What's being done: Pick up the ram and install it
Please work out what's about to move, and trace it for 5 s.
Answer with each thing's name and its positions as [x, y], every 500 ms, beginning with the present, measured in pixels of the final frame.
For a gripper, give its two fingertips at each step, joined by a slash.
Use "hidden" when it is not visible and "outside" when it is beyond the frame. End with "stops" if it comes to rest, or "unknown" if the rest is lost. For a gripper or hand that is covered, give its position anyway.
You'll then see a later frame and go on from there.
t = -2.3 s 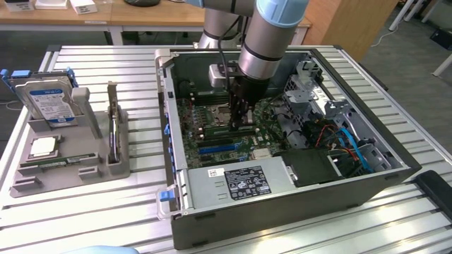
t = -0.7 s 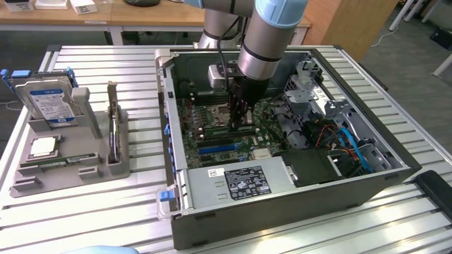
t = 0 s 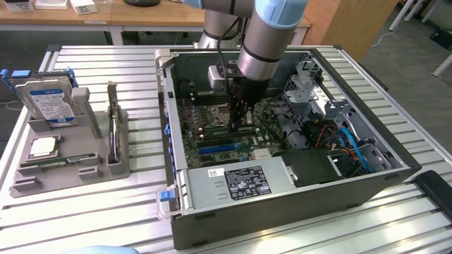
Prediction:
gripper: [231, 129]/[231, 130] [231, 130]/[231, 131] [231, 130]/[231, 131] [231, 130]/[231, 131] [231, 128]/[232, 133] [230, 126]/[233, 134] [230, 124]/[233, 133] [231, 121]/[234, 129] [232, 116]/[235, 125] [233, 112]/[236, 121] [234, 108]/[237, 117]

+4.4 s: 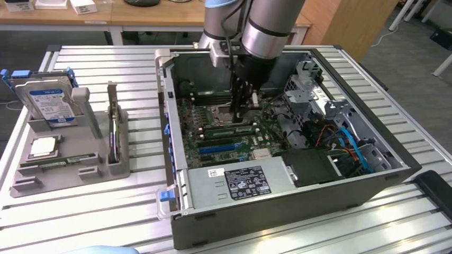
gripper: [233, 113]/[236, 122] [234, 109]/[237, 118] [235, 105]/[238, 114] [235, 103]/[238, 112] [235, 103]/[238, 112] [235, 103]/[238, 112] [235, 103]/[238, 112] [236, 106]/[237, 110] [236, 108]/[236, 108] [237, 108]/[237, 108] [243, 107]/[243, 107]

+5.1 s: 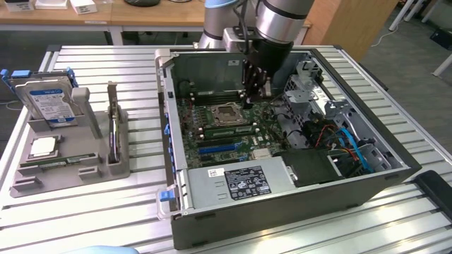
gripper: [244, 107]/[244, 107] [252, 106]/[253, 106] [261, 105]/[261, 105] [262, 107]/[262, 107] [261, 110]/[261, 110] [260, 112]/[260, 112] [259, 115]/[259, 115] [258, 116]/[258, 116] [257, 118]/[257, 118] [256, 120]/[256, 120] [255, 122]/[255, 122]

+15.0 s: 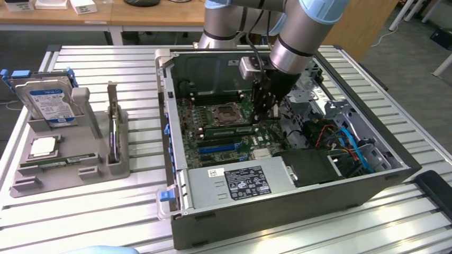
gripper: [253, 122]/[253, 122] [250, 121]/[250, 121] [243, 122]/[243, 122] [235, 123]/[235, 123] [227, 123]/[227, 123] [220, 124]/[220, 124] [217, 124]/[218, 124] [215, 125]/[215, 125] stops

